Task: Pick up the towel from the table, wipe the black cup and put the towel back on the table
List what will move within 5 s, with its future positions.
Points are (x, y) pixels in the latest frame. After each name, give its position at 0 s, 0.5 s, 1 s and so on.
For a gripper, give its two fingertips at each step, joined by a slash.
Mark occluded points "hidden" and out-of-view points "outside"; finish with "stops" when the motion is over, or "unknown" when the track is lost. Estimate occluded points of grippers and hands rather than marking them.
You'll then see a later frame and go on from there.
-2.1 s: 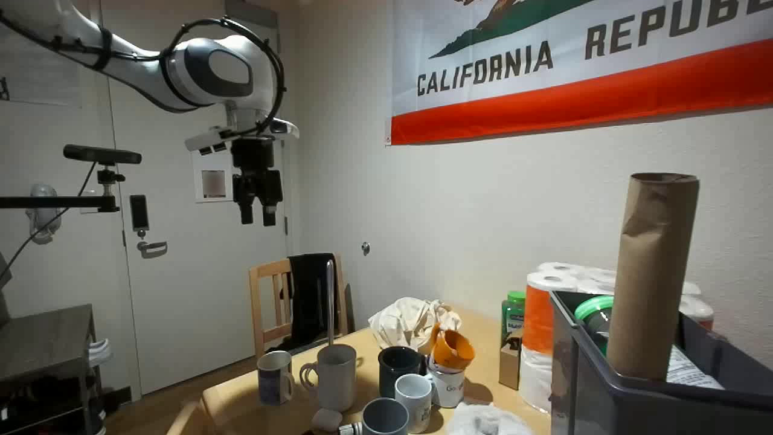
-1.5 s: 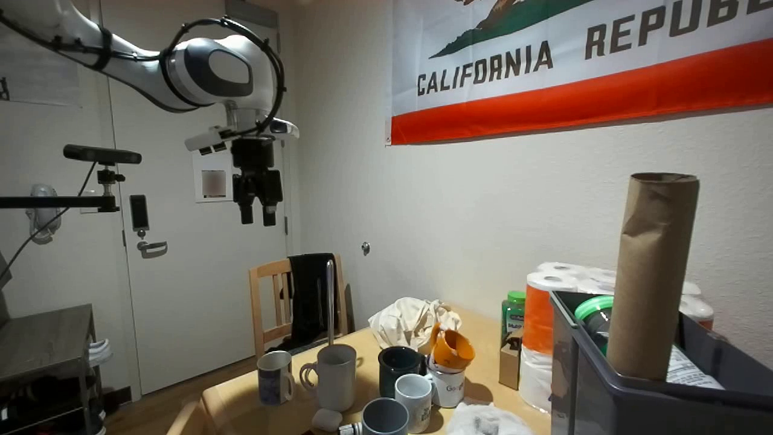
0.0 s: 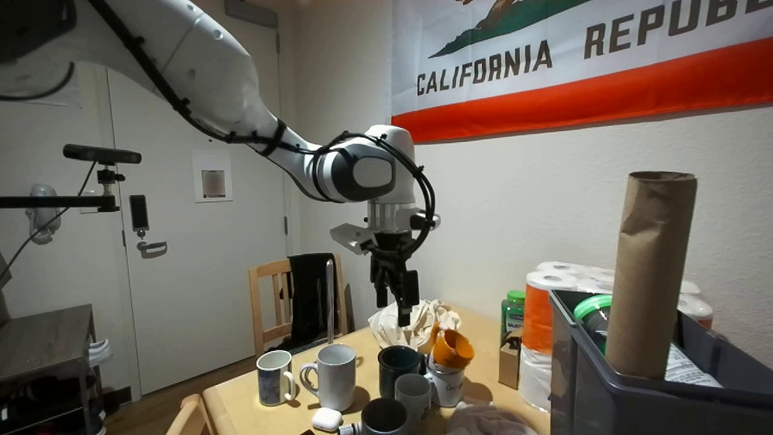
white towel: (488, 427) (488, 427) (488, 427) (488, 427) (488, 427) (488, 427) (488, 427) (488, 427) (469, 425) (448, 400) (430, 378)
gripper: (404, 324)/(383, 307) (440, 364)/(417, 341) (448, 369)/(426, 345) (446, 397)/(423, 369) (449, 429)/(426, 397) outside outside outside outside/(445, 434) (442, 383)/(441, 381) (419, 336)/(418, 335)

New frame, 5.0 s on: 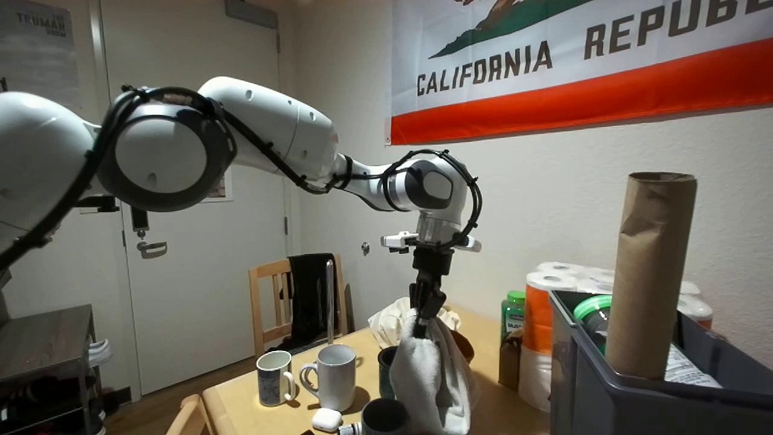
white towel: (430, 378) (400, 352) (397, 361) (400, 371) (401, 375) (401, 378) (399, 379) (397, 379) stops
gripper: (419, 336)/(418, 335) (395, 309)/(393, 308) (392, 328)/(390, 327) (400, 337)/(399, 336) (403, 351)/(402, 350) (401, 361)/(400, 360) (395, 371)/(394, 369) (392, 373)/(390, 371) (392, 375)/(384, 368) (387, 374)/(382, 370) (384, 377)/(383, 375)

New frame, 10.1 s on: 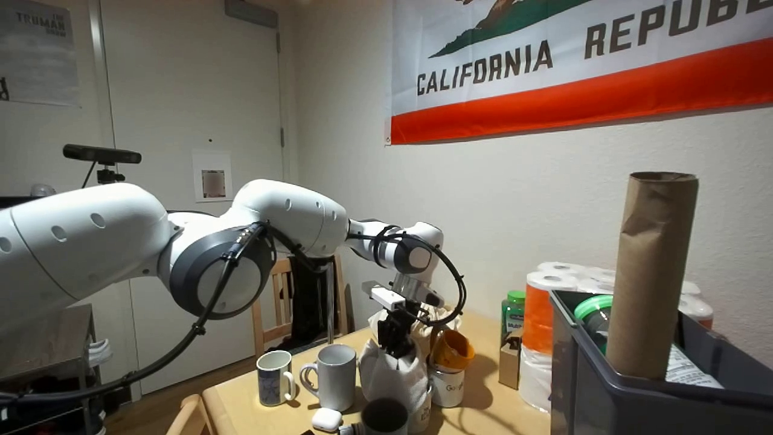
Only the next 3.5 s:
white towel: (394, 378) (401, 373) (440, 373) (479, 375) (485, 397) (491, 419) (494, 427) (495, 428)
gripper: (385, 369)/(383, 368) (396, 347)/(394, 345) (433, 337)/(431, 335) (477, 341)/(475, 340) (503, 386)/(502, 385) outside outside/(486, 434) (472, 379)/(470, 364)

